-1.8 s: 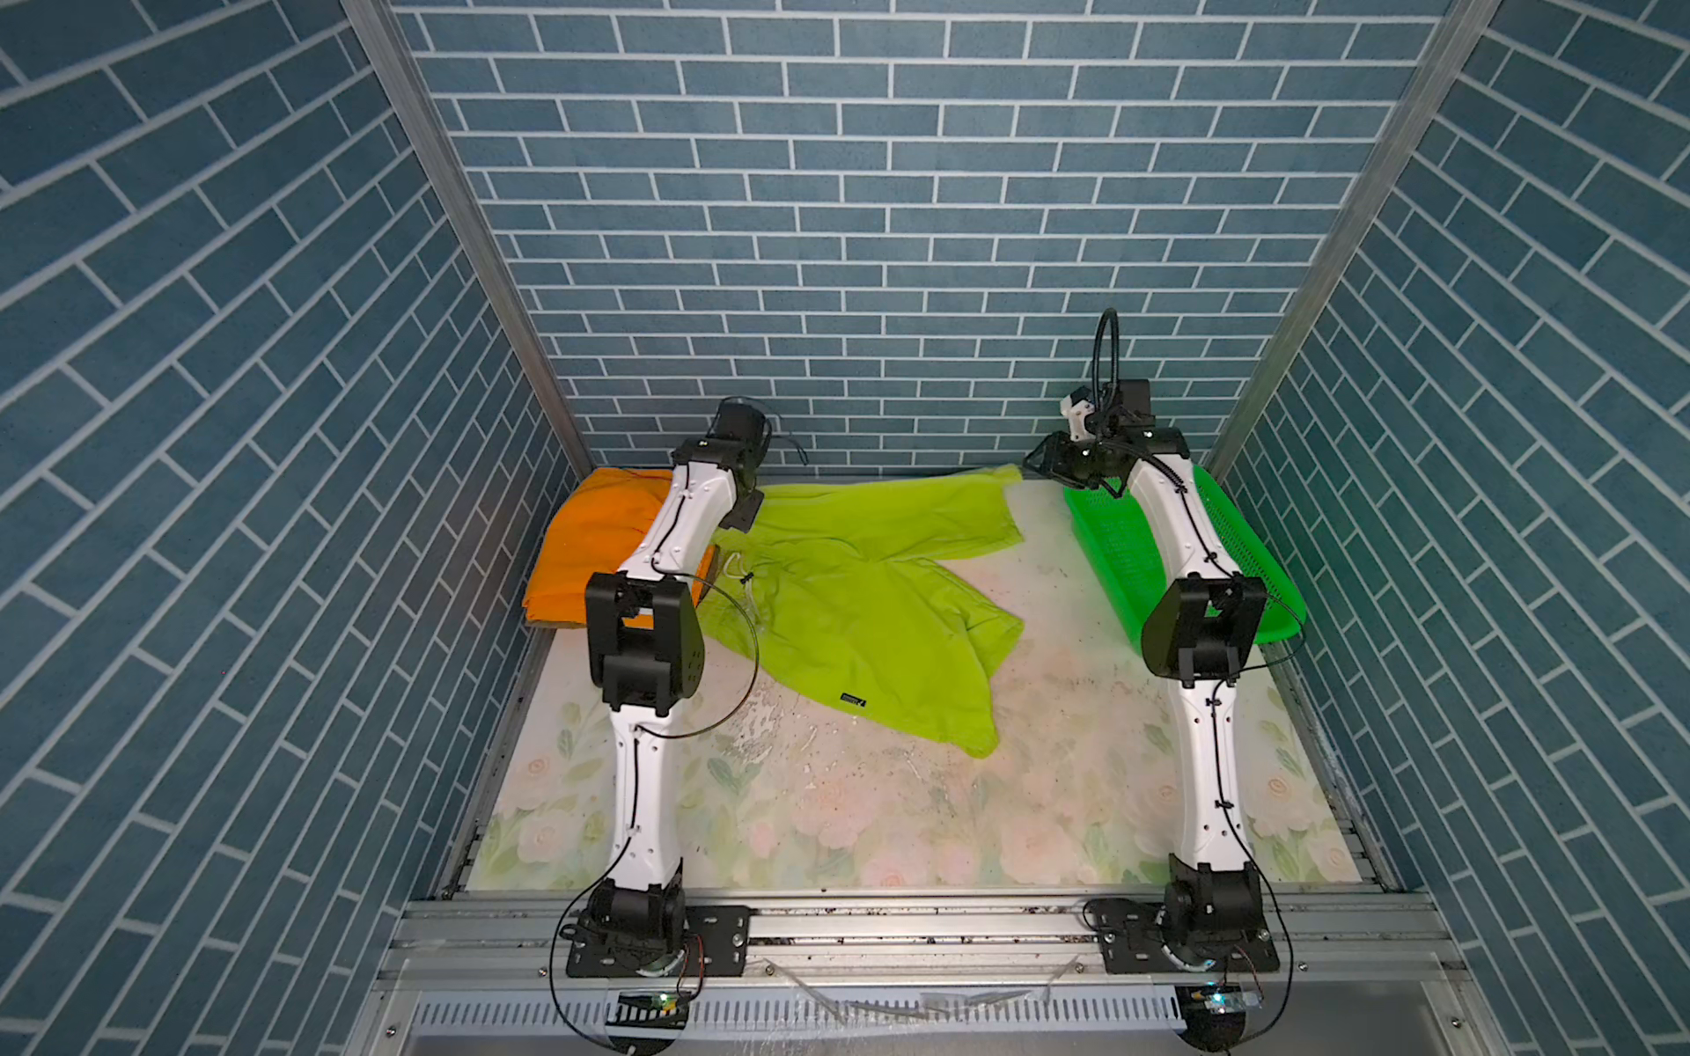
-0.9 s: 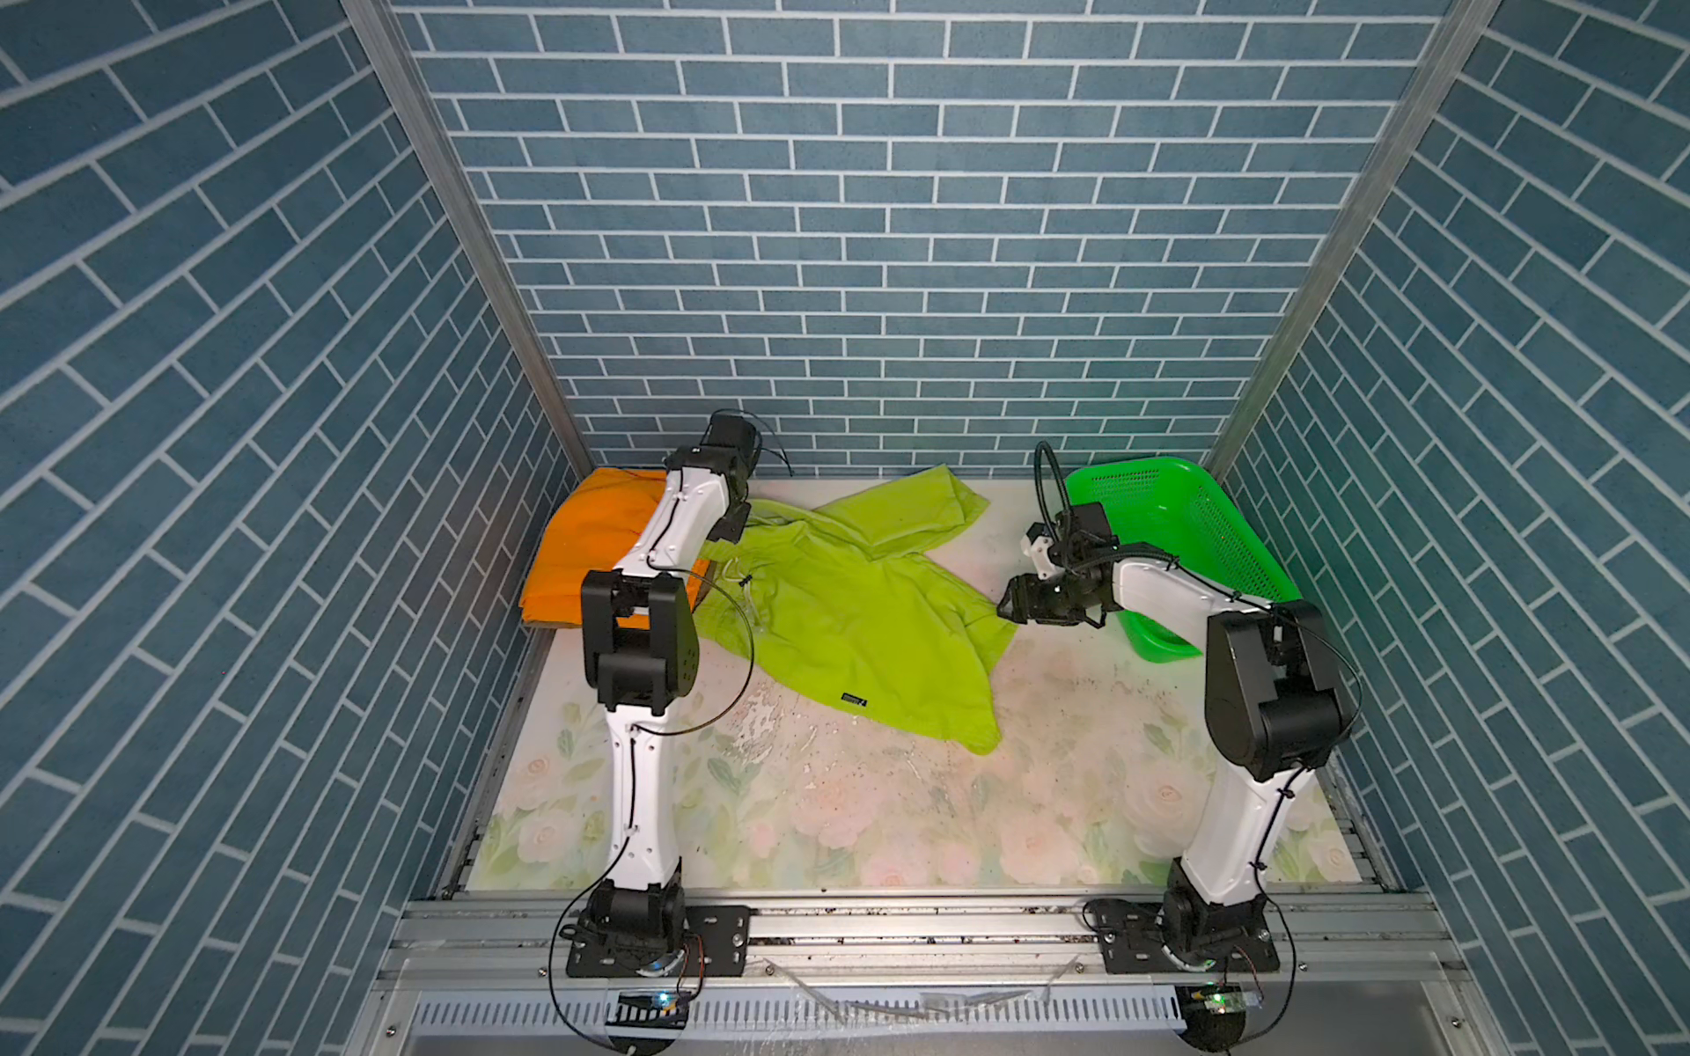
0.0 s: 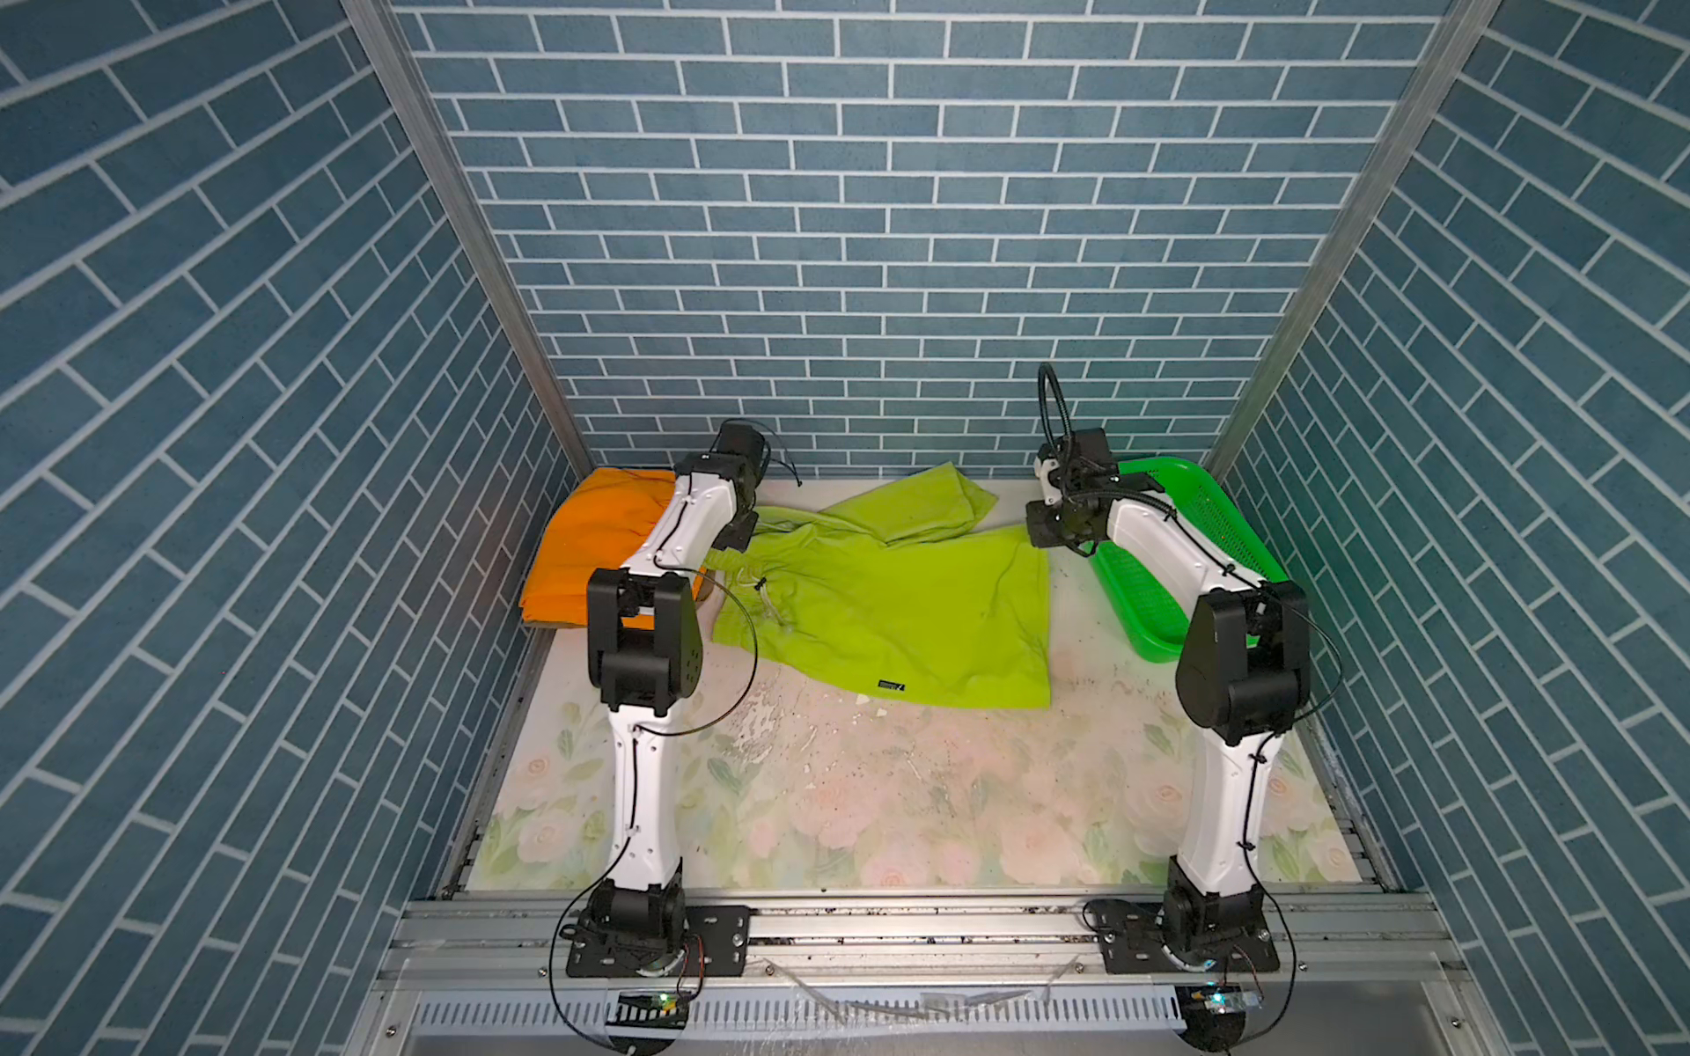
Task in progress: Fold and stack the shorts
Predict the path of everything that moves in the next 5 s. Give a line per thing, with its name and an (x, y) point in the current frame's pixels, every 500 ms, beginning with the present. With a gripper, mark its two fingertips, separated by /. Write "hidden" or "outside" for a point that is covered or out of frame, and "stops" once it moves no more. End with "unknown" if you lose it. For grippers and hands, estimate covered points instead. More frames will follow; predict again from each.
lime green shorts: (895, 591) (895, 597) (895, 597) (895, 597) (895, 597) (904, 594) (903, 612) (910, 622) (912, 626) (908, 630) (899, 639)
robot's left gripper: (707, 538)/(711, 539) (714, 538)/(718, 540) (728, 543)/(732, 544) (729, 543)/(733, 544) (731, 543)/(734, 545) (736, 536)/(739, 537) (728, 532)/(733, 533) (692, 646)/(755, 645) (694, 574)/(760, 562) (762, 625)/(820, 614) (750, 665)/(808, 652)
robot's right gripper: (1034, 532)/(1047, 531) (1008, 534)/(1063, 530) (957, 501)/(989, 517) (949, 498)/(970, 510) (961, 504)/(962, 505) (990, 480)/(992, 481) (1045, 569)/(1047, 570) (1044, 695)/(1045, 696) (1051, 705)/(1052, 705) (1024, 602)/(1076, 623) (1010, 618)/(1054, 633)

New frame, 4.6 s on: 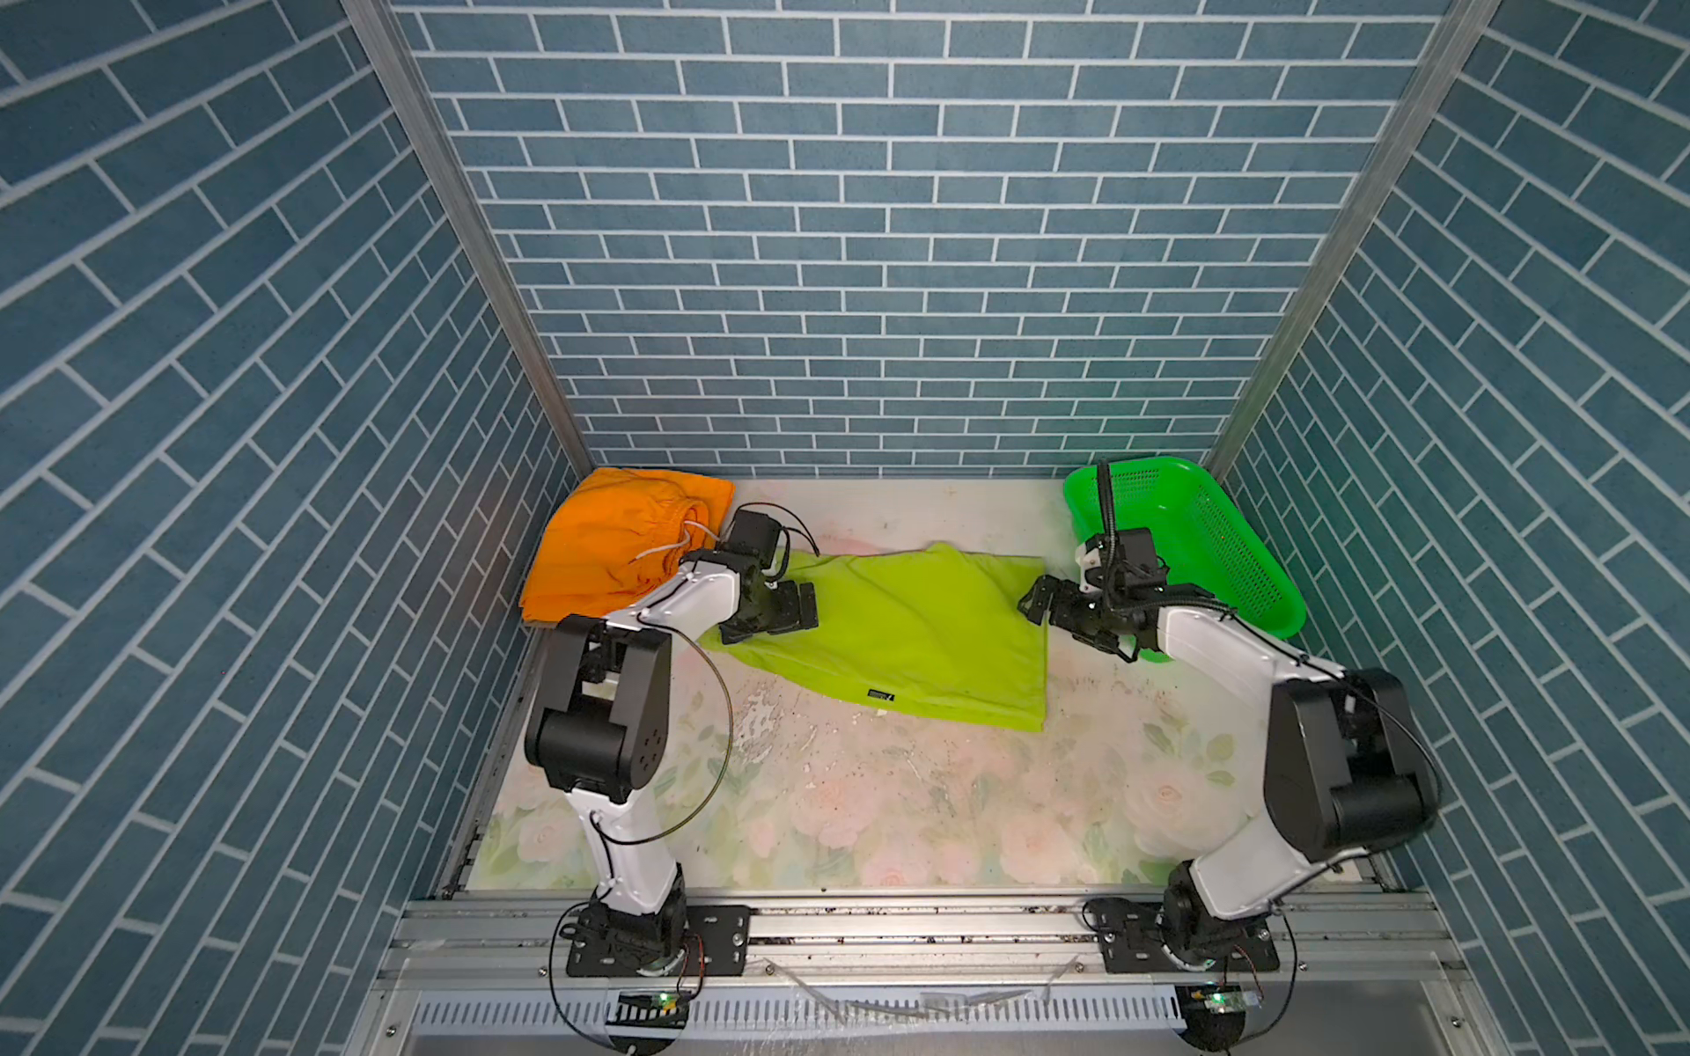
robot's left gripper: (754, 630)/(813, 619) (751, 668)/(809, 655) (796, 687)/(855, 681) (721, 626)/(787, 619) (707, 680)/(770, 669) (731, 667)/(764, 663) (747, 660)/(755, 660) (762, 625)/(770, 626) (775, 596)/(783, 599) (771, 596)/(779, 600) (810, 566)/(818, 571)
robot's right gripper: (1019, 606)/(1070, 627) (1013, 615)/(1044, 625) (1059, 602)/(1060, 603) (1011, 589)/(1063, 601) (1003, 630)/(1057, 639) (1002, 630)/(1056, 639) (1003, 636)/(1056, 647) (991, 627)/(1044, 637) (885, 675)/(941, 661) (868, 699)/(924, 675) (1005, 620)/(1064, 627)

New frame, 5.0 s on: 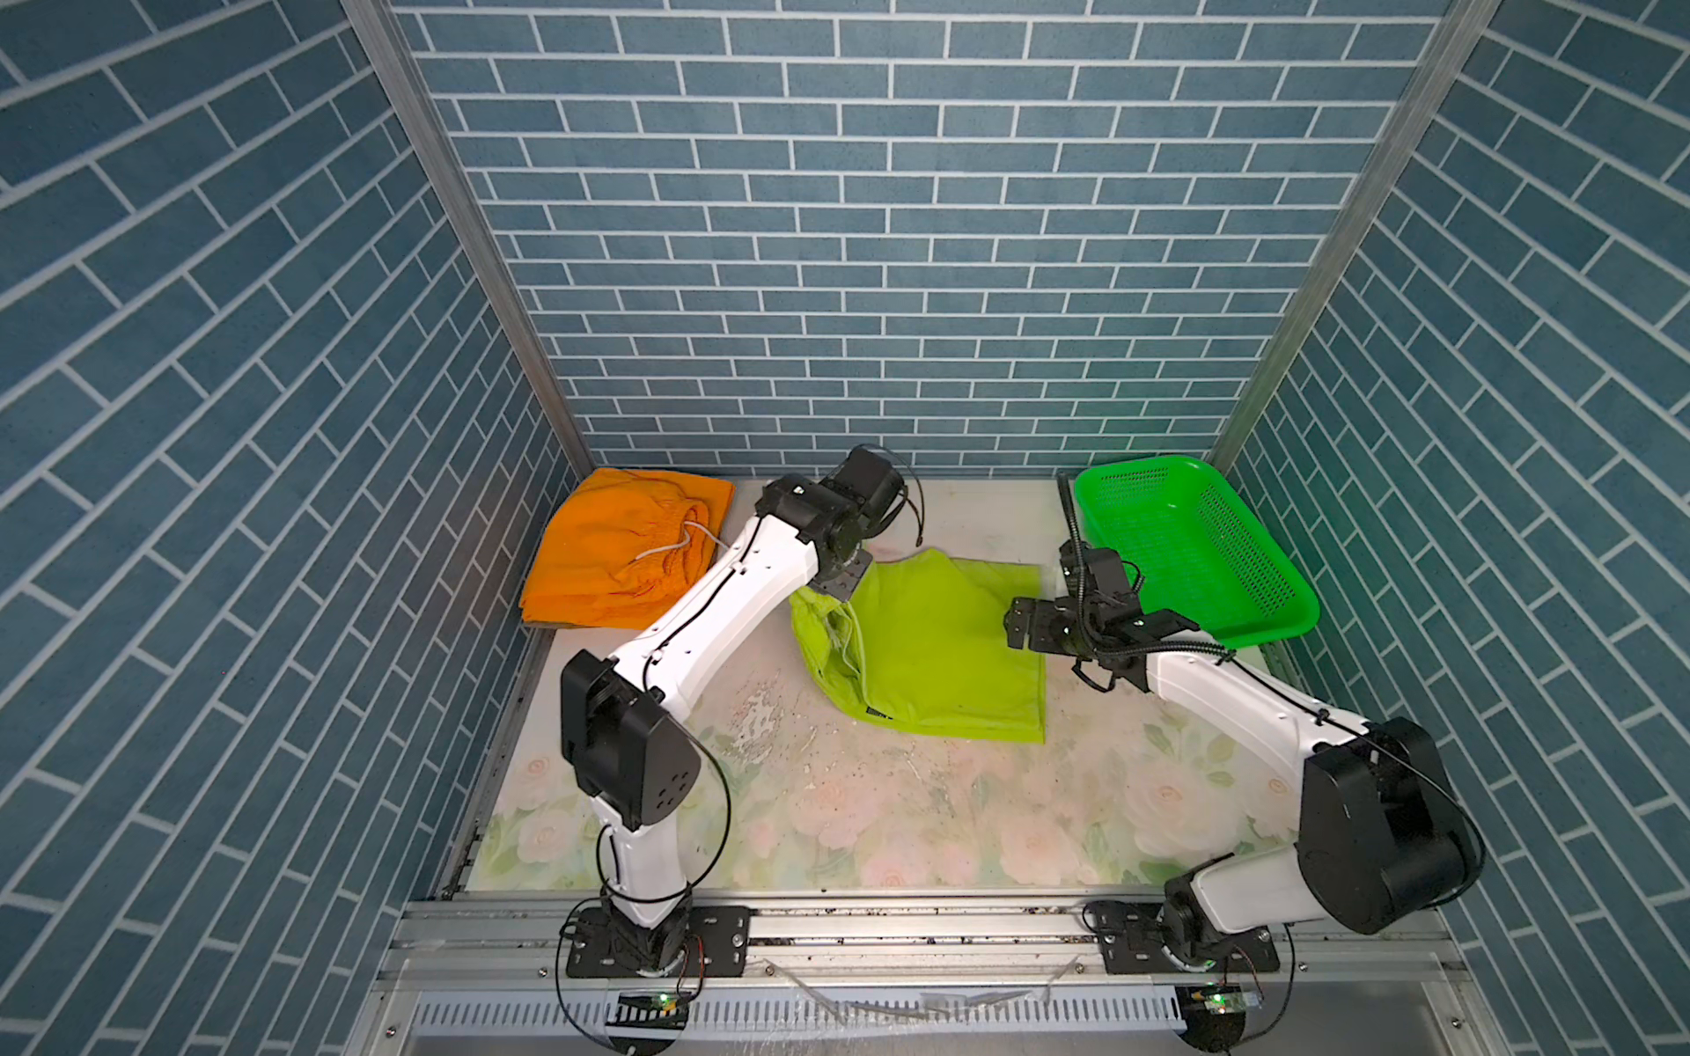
lime green shorts: (932, 647) (951, 652) (955, 652) (956, 652) (956, 652) (957, 651) (960, 650) (961, 649) (957, 652) (816, 593) (708, 561)
robot's left gripper: (810, 566)/(818, 571) (906, 585)/(913, 590) (955, 609)/(966, 615) (951, 572)/(1014, 598) (904, 598)/(962, 592) (903, 628)/(955, 614) (864, 596)/(919, 590) (872, 639)/(918, 637) (898, 642)/(900, 642) (775, 526)/(777, 527) (685, 492)/(687, 493)
robot's right gripper: (1005, 620)/(1064, 627) (1022, 652)/(1072, 673) (1025, 659)/(1071, 683) (1031, 666)/(1079, 689) (994, 644)/(1052, 650) (1008, 667)/(1069, 667) (1035, 634)/(1097, 641) (1036, 650)/(1096, 660) (1038, 645)/(1097, 657) (981, 622)/(1036, 627) (922, 611)/(975, 610)

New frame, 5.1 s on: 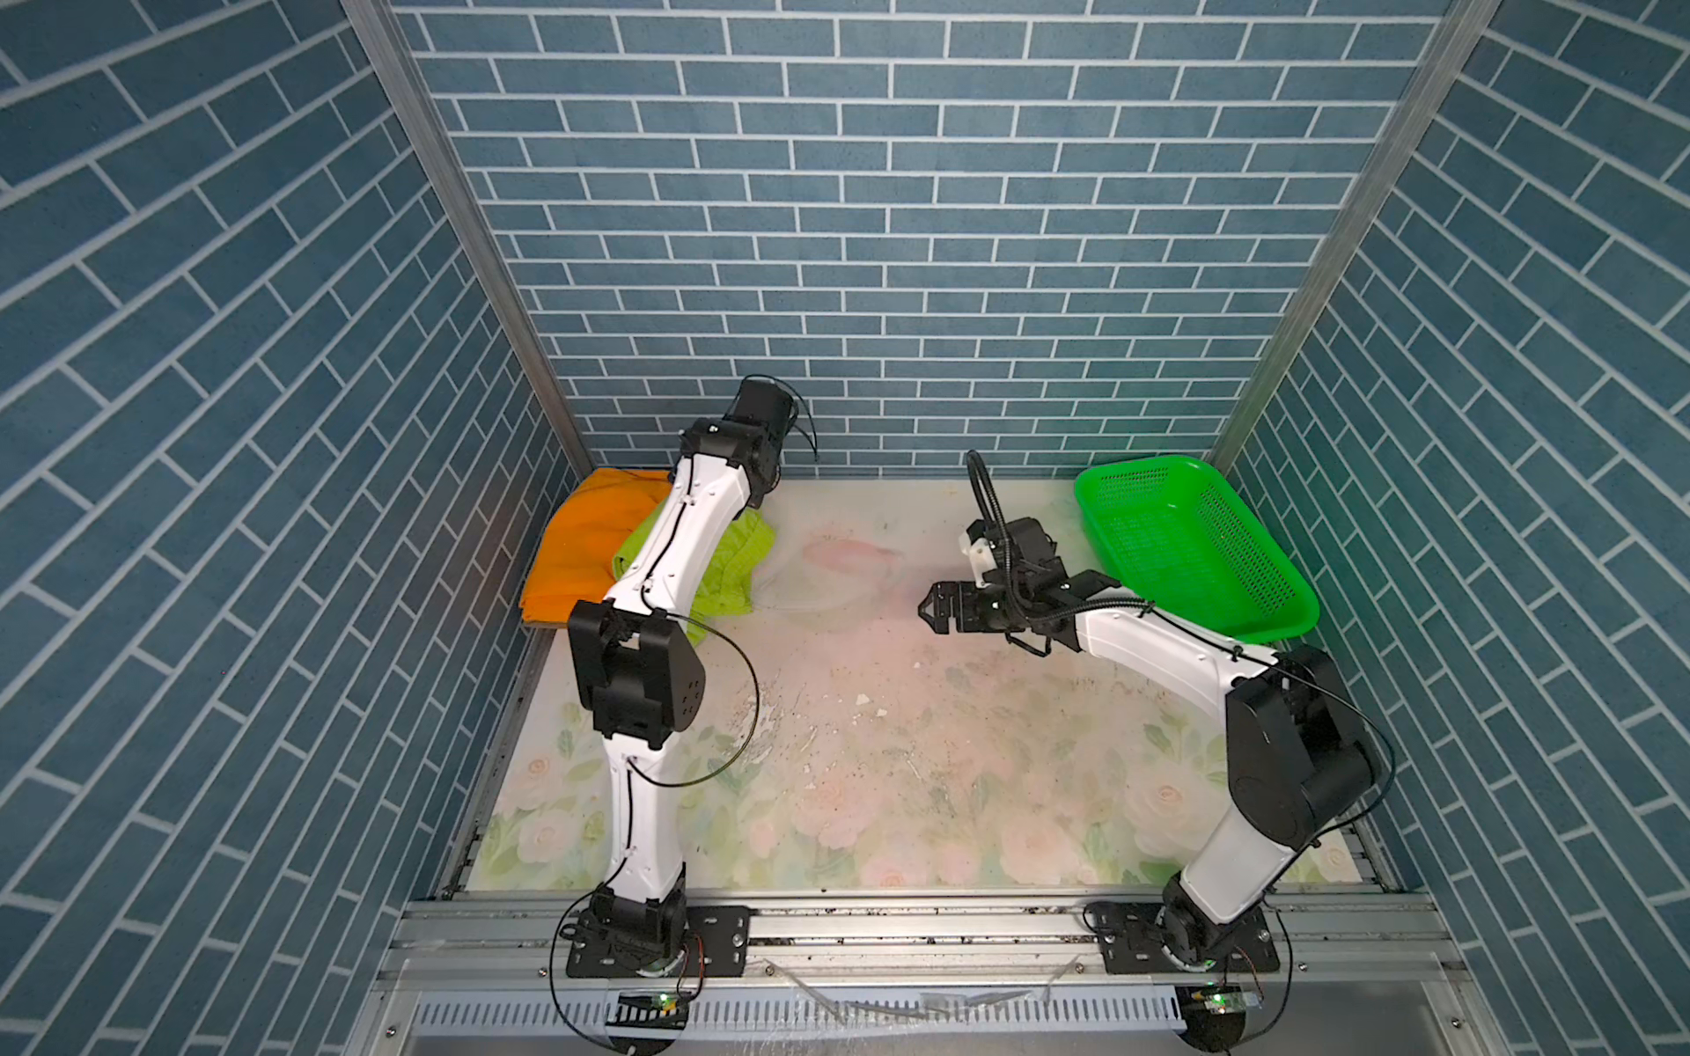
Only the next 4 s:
lime green shorts: (694, 557) (655, 533) (639, 529) (652, 544) stops
robot's left gripper: (684, 485)/(687, 486) (621, 469)/(624, 470) (573, 475)/(582, 479) (526, 463)/(597, 475) (621, 584)/(694, 576) (644, 632)/(710, 625) (656, 626)/(721, 624) stops
robot's right gripper: (920, 611)/(973, 610) (909, 598)/(961, 598) (926, 626)/(979, 626) (1042, 601)/(1105, 608) (1131, 616)/(1205, 625) (1123, 636)/(1193, 642) (1139, 624)/(1210, 635) (1141, 606)/(1209, 618) (1140, 606)/(1208, 618)

